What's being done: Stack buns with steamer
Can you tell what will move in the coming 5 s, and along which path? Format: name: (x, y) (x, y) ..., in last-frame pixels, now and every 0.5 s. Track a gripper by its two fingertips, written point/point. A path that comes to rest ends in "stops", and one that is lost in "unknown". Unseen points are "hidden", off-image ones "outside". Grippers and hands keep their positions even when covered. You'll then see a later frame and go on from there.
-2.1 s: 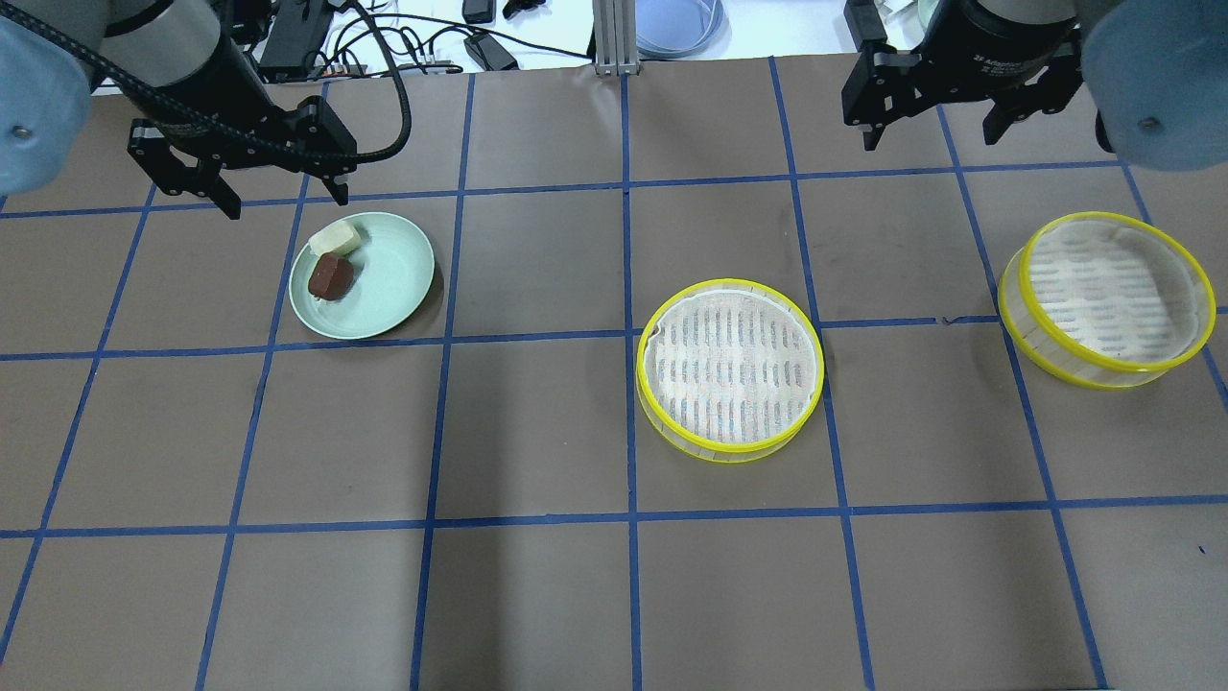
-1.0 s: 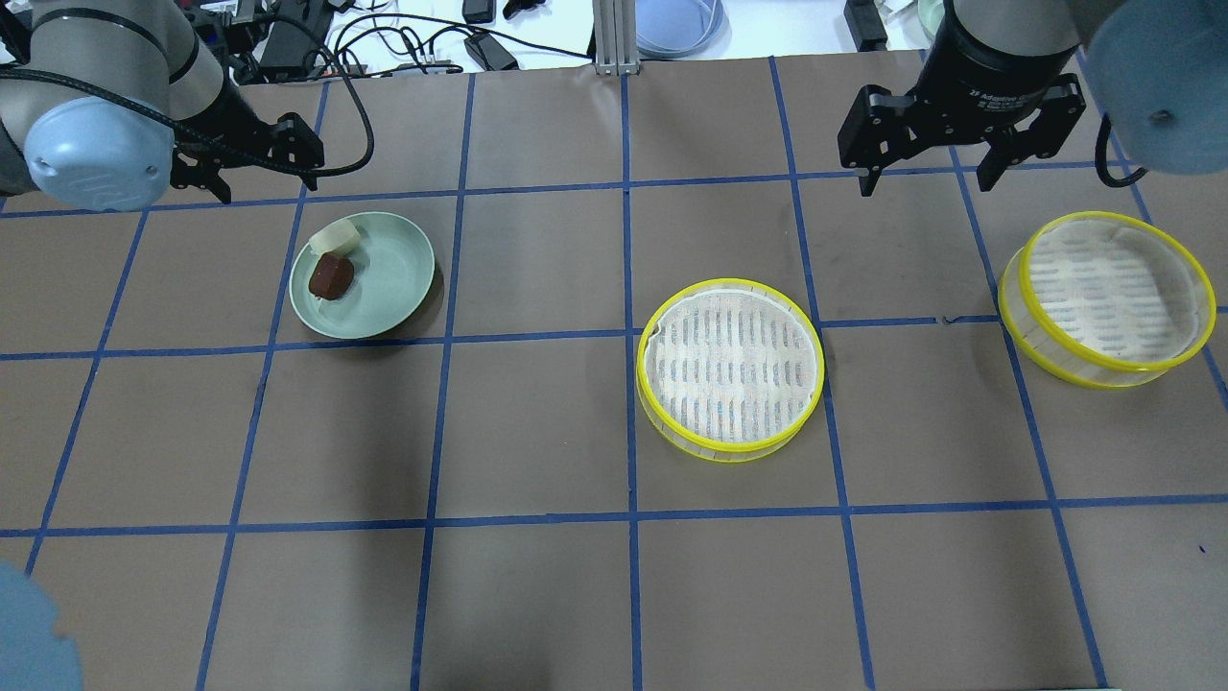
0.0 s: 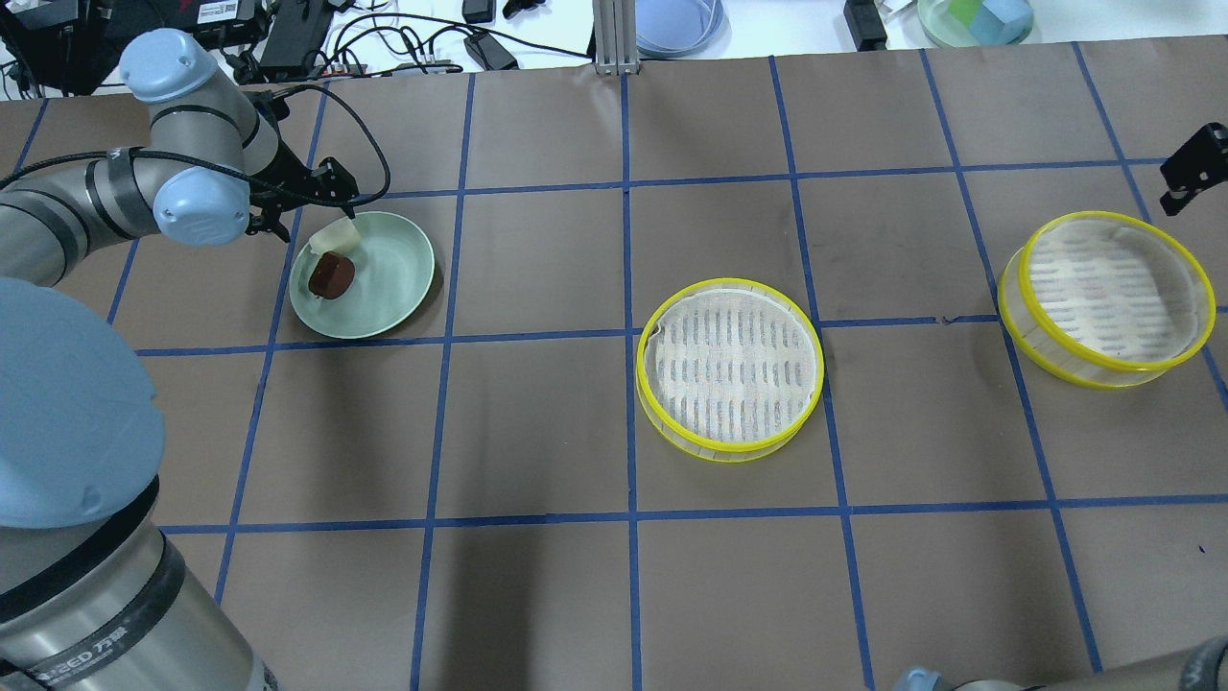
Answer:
white bun: (334, 238) hidden hidden hidden hidden hidden hidden hidden (668, 359) stops
yellow-rimmed steamer tray: (1107, 299) (1107, 299) (1107, 299) (1109, 302) (1112, 308) (1117, 303) (1120, 294) (1115, 297) (1086, 300) (972, 294) (871, 309)
robot's left gripper: (291, 237)/(350, 216) (309, 263)/(365, 240) (326, 256)/(349, 247) (329, 235)/(337, 233) (385, 222)/(392, 219) (551, 264)/(559, 260) (658, 327)/(666, 323) (685, 355)/(716, 340) (637, 323)/(708, 292) (462, 226)/(534, 203) (277, 235)/(348, 218)
robot's right gripper: (1171, 207)/outside (1215, 241)/outside (1186, 277)/outside (1174, 292)/(1224, 284) (1192, 291)/(1198, 290) (1204, 283)/(1211, 282) (1219, 280)/(1226, 280) (1221, 286)/outside (1186, 280)/(1194, 280) (1064, 281)/(1072, 280) (934, 307)/(942, 307)

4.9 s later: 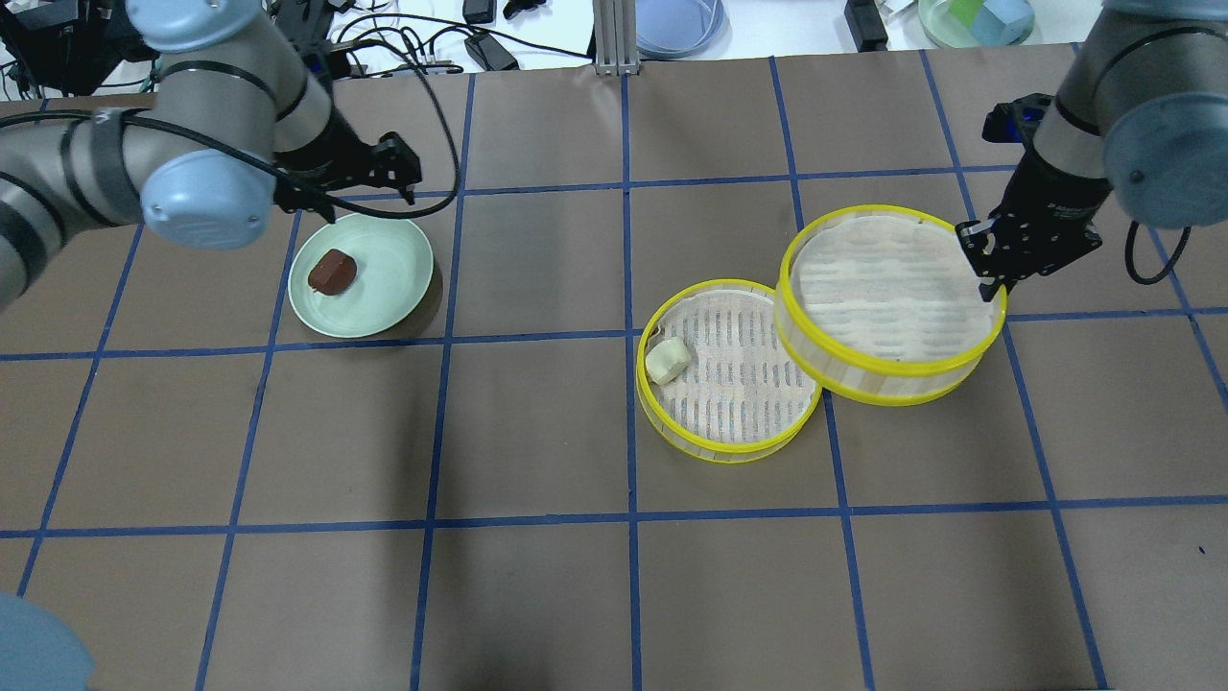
brown bun: (332, 273) (332, 273) (332, 273) (332, 273) (332, 273) (334, 273) (336, 272) (337, 262) (333, 249) stops
yellow-rimmed steamer tray: (890, 305) (773, 331) (742, 340) stops
robot's left gripper: (298, 227)/(369, 210) (254, 271)/(322, 255) (267, 268)/(331, 253) (285, 282)/(347, 267) (303, 277)/(357, 262) (313, 284)/(360, 271) (333, 282)/(347, 278) (340, 272)/(347, 270) (335, 254)/(343, 252) (327, 248)/(335, 247) (323, 246)/(331, 244)
robot's right gripper: (955, 302)/(963, 302) (861, 329)/(869, 330) (836, 339)/(844, 339) (833, 344)/(840, 344) (827, 348)/(834, 348) (821, 344)/(828, 344) (823, 338)/(831, 338) (824, 341)/(831, 342) (832, 344)/(839, 344) (826, 345)/(845, 345) (798, 308)/(875, 309)

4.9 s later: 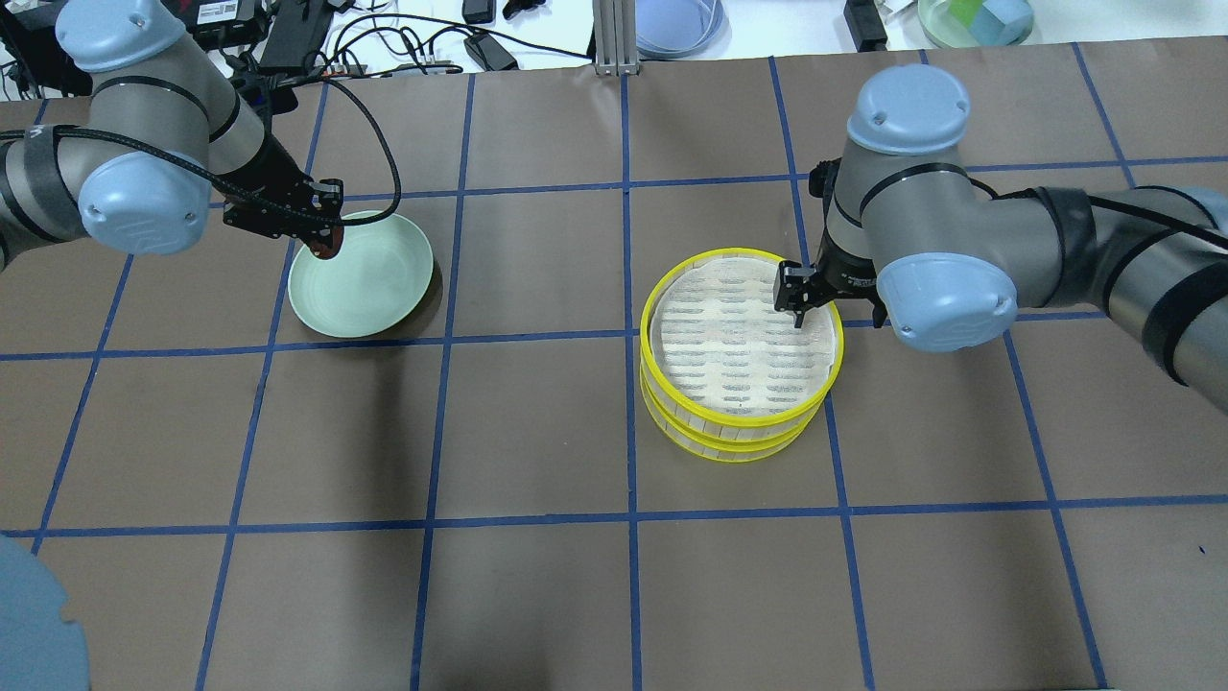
brown bun: (320, 240) (376, 239) (464, 257) (575, 289) (679, 321) (693, 355) stops
robot's left gripper: (322, 246)/(330, 244) (375, 243)/(384, 242) (515, 272)/(524, 269) (647, 304)/(656, 301) (672, 332)/(709, 317) (652, 337)/(729, 306) (584, 284)/(664, 257) (381, 212)/(469, 199) (232, 184)/(336, 168) (245, 193)/(345, 179) (243, 207)/(343, 194)
robot's right gripper: (800, 321)/(872, 322) (801, 244)/(889, 249) (839, 169)/(949, 176) (852, 165)/(968, 169) (849, 180)/(961, 177) stops

